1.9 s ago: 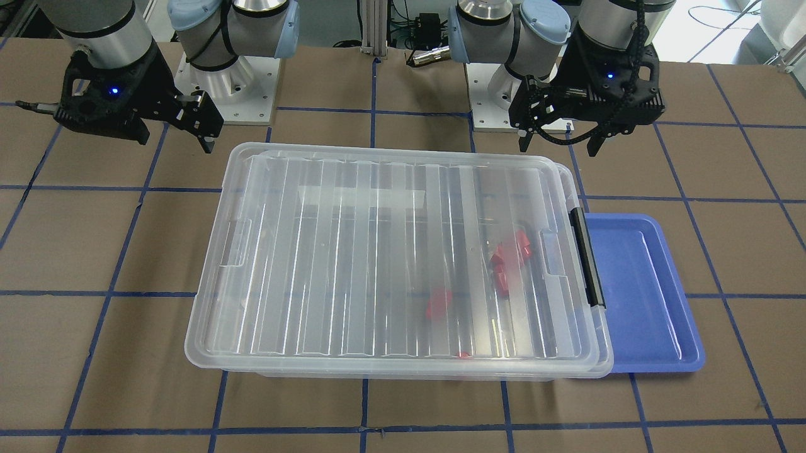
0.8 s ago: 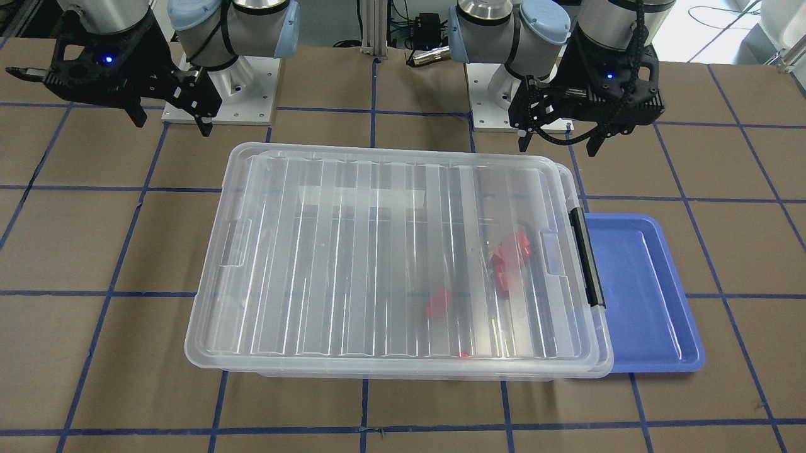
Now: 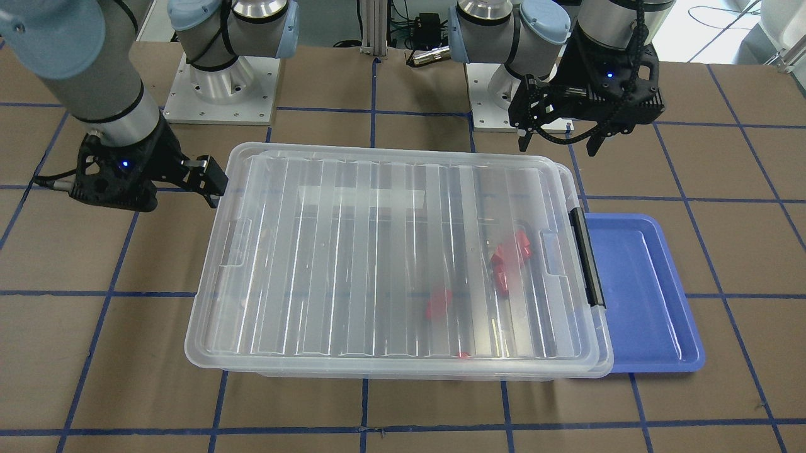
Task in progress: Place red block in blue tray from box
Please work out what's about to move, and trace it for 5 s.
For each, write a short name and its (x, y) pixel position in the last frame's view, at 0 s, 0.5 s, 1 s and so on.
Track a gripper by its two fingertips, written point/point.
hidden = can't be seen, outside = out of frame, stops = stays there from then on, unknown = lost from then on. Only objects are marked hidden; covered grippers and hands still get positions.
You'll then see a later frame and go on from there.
clear plastic box lid: (398, 258) (398, 258) (398, 258) (391, 258) (383, 258) (356, 257) (327, 256) (303, 255) (289, 255) (275, 254) (268, 254)
robot's left gripper: (586, 153)/(524, 148) (586, 152)/(524, 148) (586, 153)/(524, 148) (586, 153)/(524, 148) (586, 152)/(524, 148) (586, 152)/(524, 148) (587, 151)/(524, 148) (590, 163)/(527, 159) (568, 190)/(512, 187) (546, 233)/(495, 230) (537, 250)/(489, 247)
robot's right gripper: (212, 199)/(154, 192) (220, 231)/(164, 225) (221, 238)/(167, 232) (219, 241)/(165, 235) (210, 243)/(155, 237) (182, 245)/(125, 236) (156, 244)/(97, 236) (123, 241)/(62, 235) (107, 239)/(45, 234) (97, 237)/(35, 231) (93, 237)/(30, 230)

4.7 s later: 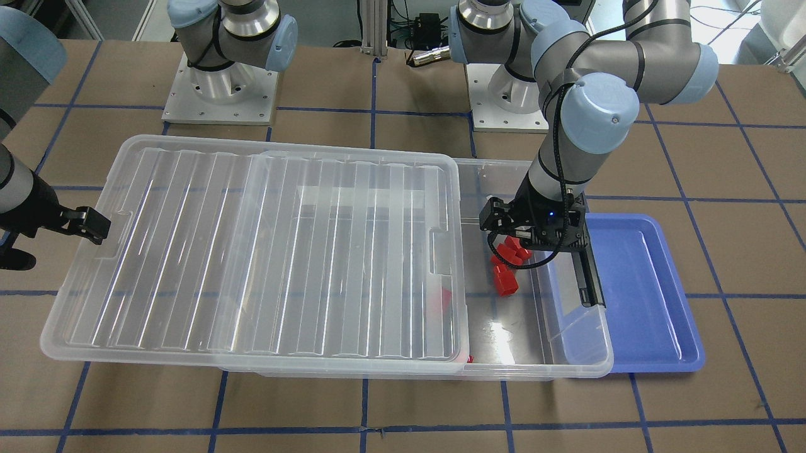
red block: (506, 282) (506, 282) (506, 282) (506, 282) (506, 282) (506, 282) (506, 282) (559, 273) (617, 262) (646, 263) (637, 276)
robot's left gripper: (542, 240)/(492, 237) (533, 255)/(487, 253) (528, 262)/(483, 260) (527, 270)/(483, 270) (524, 280)/(481, 282) (513, 280)/(484, 281) (510, 279)/(494, 280) (530, 254)/(511, 256) (603, 247)/(583, 249) (661, 255)/(644, 256) (638, 278)/(623, 278)
robot's right gripper: (95, 237)/(32, 231) (91, 236)/(28, 229) (89, 236)/(26, 229) (84, 237)/(20, 230) (70, 239)/(3, 231) (43, 226)/outside (52, 219)/outside (56, 221)/outside (55, 222)/outside (45, 226)/outside (38, 225)/outside

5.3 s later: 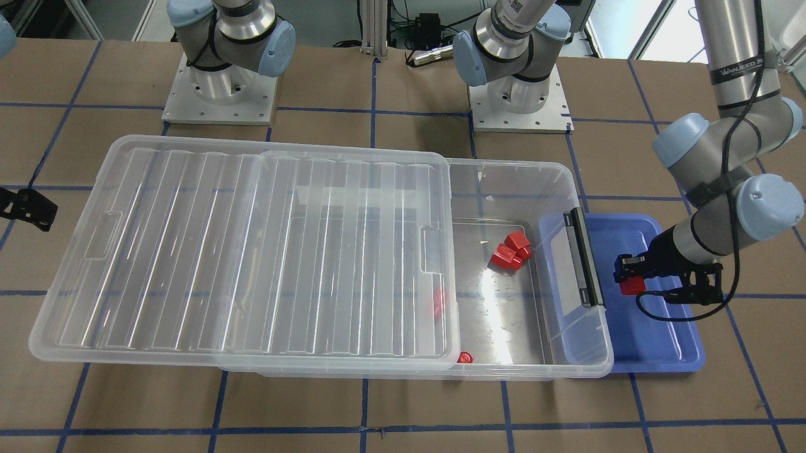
clear plastic box lid: (259, 253) (261, 254) (273, 255) (305, 256) (333, 257) (358, 257) (382, 258) (390, 258) stops
red block: (632, 283) (621, 284) (613, 284) stops
robot's left gripper: (627, 279)/(611, 279) (651, 279)/(613, 279) (680, 241)/(630, 241) (646, 175)/(583, 176) (597, 132)/(531, 134) (596, 142)/(529, 143) (608, 170)/(542, 170) (604, 184)/(541, 184) (594, 189)/(532, 188) stops
robot's right gripper: (46, 224)/outside (63, 222)/outside (77, 225)/(16, 222) (109, 230)/(48, 230) (152, 234)/(92, 234) (182, 236)/(123, 238) (199, 235)/(140, 239) (195, 227)/(135, 230) (199, 185)/(139, 183) (204, 144)/(143, 139) (205, 140)/(144, 134)

